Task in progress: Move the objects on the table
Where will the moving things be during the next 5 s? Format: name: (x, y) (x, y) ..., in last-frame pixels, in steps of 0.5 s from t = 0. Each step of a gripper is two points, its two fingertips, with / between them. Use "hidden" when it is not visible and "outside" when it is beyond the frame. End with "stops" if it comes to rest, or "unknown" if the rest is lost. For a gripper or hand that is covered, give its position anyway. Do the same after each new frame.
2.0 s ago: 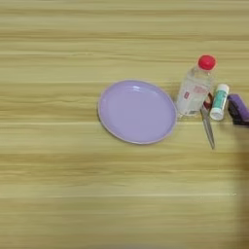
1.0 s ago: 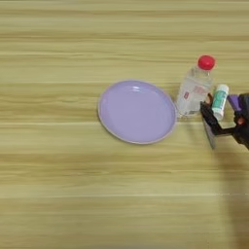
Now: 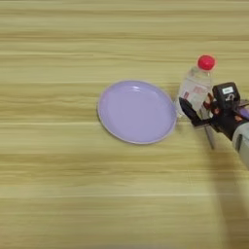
clear water bottle with red cap: (196, 89) (196, 89) (196, 89) (196, 89) (195, 88) (191, 81) (184, 68) (158, 74) (147, 86) (144, 89) (145, 89)
black robot gripper: (179, 97)/(221, 84) (175, 93)/(216, 81) (173, 94)/(212, 82) (173, 91)/(209, 81) (176, 88)/(205, 82) (172, 81)/(200, 75) (163, 70)/(193, 64) (139, 76)/(168, 69) (130, 89)/(156, 80) (125, 93)/(157, 82) (124, 94)/(160, 81)

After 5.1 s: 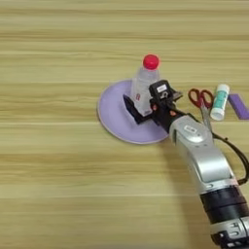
green and white glue stick: (220, 102) (220, 102) (220, 102) (220, 102) (220, 102) (220, 102) (220, 102) (219, 102) (218, 100) (214, 96) (210, 93)
black robot gripper: (123, 95)/(161, 81) (128, 101)/(166, 87) (138, 108)/(178, 94) (163, 113)/(205, 100) (182, 103)/(224, 92) (196, 96)/(235, 89) (196, 98)/(234, 93) (196, 101)/(233, 97) (198, 102)/(229, 98) (203, 101)/(224, 98) (203, 100)/(218, 97)

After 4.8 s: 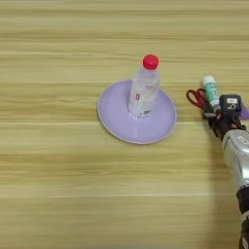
green and white glue stick: (212, 94) (207, 91) (191, 92) (183, 95) (184, 96) (184, 98) (185, 98) (186, 98) (188, 98) stops
black robot gripper: (205, 101)/(220, 98) (200, 100)/(215, 96) (186, 102)/(201, 98) (178, 105)/(196, 100) (176, 106)/(200, 100) (175, 108)/(204, 100) (179, 105)/(213, 98) (184, 102)/(222, 95) (197, 99)/(236, 94) (209, 98)/(247, 93) (217, 101)/(247, 96)

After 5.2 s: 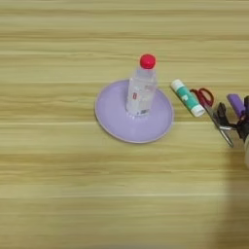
purple block: (238, 107) (238, 107) (238, 107) (238, 107) (238, 107) (238, 106) (237, 105) (231, 100) (216, 95) (200, 89) (185, 90)
black robot gripper: (221, 102)/(247, 97) (222, 103)/(247, 98) (222, 103)/(247, 98) (226, 104)/(247, 100) (230, 105)/(244, 101) (231, 105)/(243, 102) (230, 104)/(242, 101) (225, 100)/(237, 97) (209, 95)/(221, 92) (193, 90)/(206, 87) (179, 91)/(191, 88)

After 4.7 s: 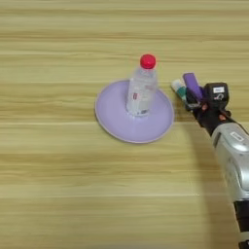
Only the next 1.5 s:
purple block: (194, 87) (180, 93) (168, 97) (165, 100)
black robot gripper: (187, 88)/(200, 85) (173, 94)/(185, 90) (161, 99)/(173, 94) (158, 101)/(172, 96)

